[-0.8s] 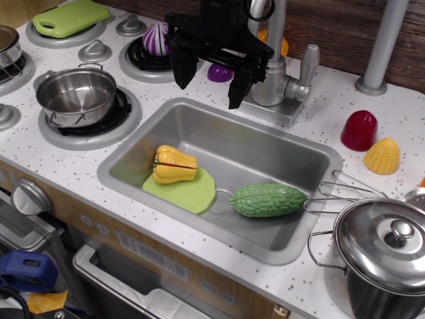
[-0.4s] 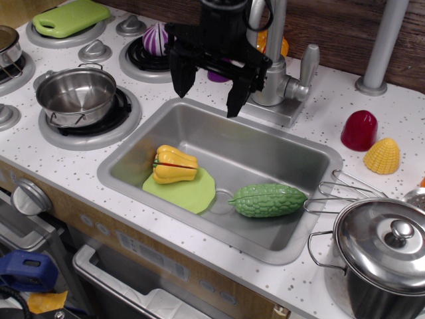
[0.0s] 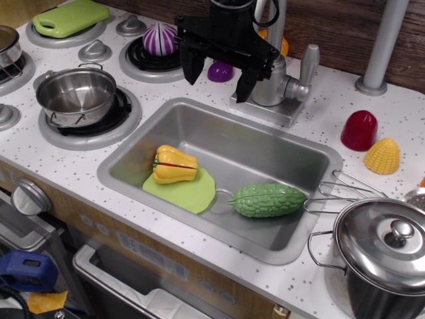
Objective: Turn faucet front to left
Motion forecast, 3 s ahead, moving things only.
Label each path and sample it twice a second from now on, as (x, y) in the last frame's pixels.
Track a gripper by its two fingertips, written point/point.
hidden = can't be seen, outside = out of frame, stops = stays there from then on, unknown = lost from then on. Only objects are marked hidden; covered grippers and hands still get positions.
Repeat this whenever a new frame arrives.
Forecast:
grey toy faucet: (269, 58) (266, 57) (264, 56) (263, 53) stops
black robot gripper: (191, 84)/(239, 102) (212, 69)/(260, 89) (213, 58)/(252, 74) (195, 46)/(222, 56) (187, 35)/(206, 42) (184, 24)/(196, 28) (183, 17)/(190, 20)

